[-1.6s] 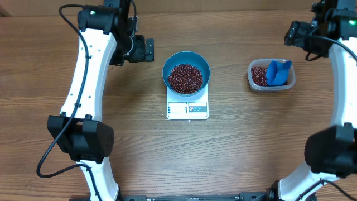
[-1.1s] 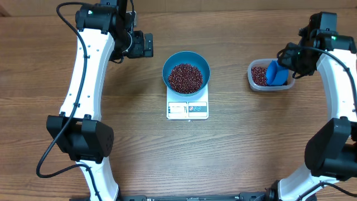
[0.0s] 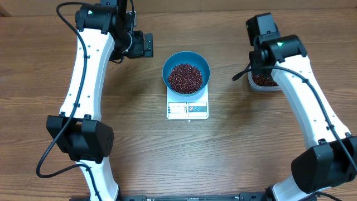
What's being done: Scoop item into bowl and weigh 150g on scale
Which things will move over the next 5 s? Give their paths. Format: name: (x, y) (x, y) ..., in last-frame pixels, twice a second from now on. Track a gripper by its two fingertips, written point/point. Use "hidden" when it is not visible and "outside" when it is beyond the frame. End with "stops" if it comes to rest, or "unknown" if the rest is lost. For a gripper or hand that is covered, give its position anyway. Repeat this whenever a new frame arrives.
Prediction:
blue measuring scoop: hidden hidden (195, 54) (178, 61) (179, 64) (183, 71) (186, 66) (186, 55) (188, 57) (191, 58) (192, 56)
robot's right gripper: (273, 61)/(273, 61) (242, 31)/(242, 31) (195, 58)/(195, 58) (185, 65)/(185, 65) (187, 72)/(187, 72) (189, 69)/(189, 69) (191, 64)/(191, 64) (191, 54)/(191, 54) (194, 57)/(194, 57) stops

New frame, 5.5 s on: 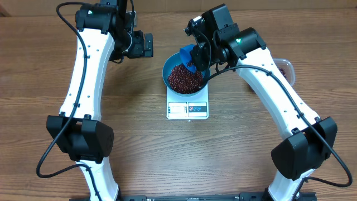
blue measuring scoop: (191, 57) (190, 58) (188, 62) (190, 59) (189, 59) (187, 60) (186, 61) (186, 61) (184, 64) (189, 56) (207, 50)
robot's right gripper: (195, 57)/(195, 57) (195, 57)/(195, 57) (192, 60)/(192, 60) (194, 58)/(194, 58) (193, 59)/(193, 58) (189, 61)/(189, 61) (190, 60)/(190, 60) (190, 60)/(190, 60) (187, 65)/(187, 65) (194, 55)/(194, 55) (214, 41)/(214, 41)

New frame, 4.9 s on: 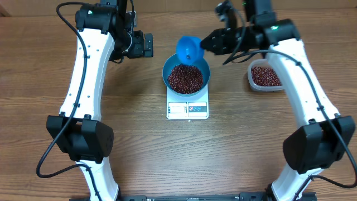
blue measuring scoop: (193, 49) (263, 55) (280, 62) (283, 64) (275, 66) (269, 69) (272, 71) (279, 72) (283, 73) stops
robot's right gripper: (204, 44)/(204, 44) (274, 52)/(274, 52) (290, 61)/(290, 61) (287, 58)/(287, 58) (278, 61)/(278, 61) (273, 64)/(274, 65) (271, 62)/(296, 69) (290, 49)/(318, 58) (277, 50)/(300, 60) (271, 43)/(293, 53) (271, 43)/(293, 52)

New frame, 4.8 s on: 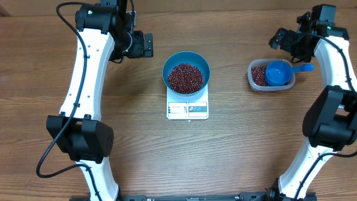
robot's left gripper: (125, 56)/(152, 53) (125, 56)/(152, 53) (76, 40)/(114, 36) (81, 20)/(119, 18) (101, 36)/(133, 38) (112, 80)/(140, 85) (102, 112)/(129, 110) (94, 119)/(122, 116) stops

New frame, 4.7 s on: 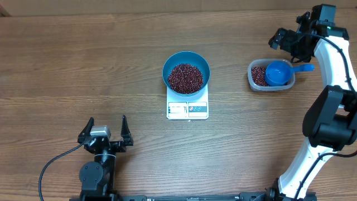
robot's right gripper: (271, 43)/(293, 52) (270, 43)/(292, 52) (261, 12)/(290, 16) (287, 5)/(324, 10) (272, 54)/(304, 60) (241, 90)/(264, 93) (237, 100)/(259, 100) (238, 114)/(260, 112) (240, 120)/(263, 117) (240, 120)/(267, 110) (242, 120)/(270, 109)

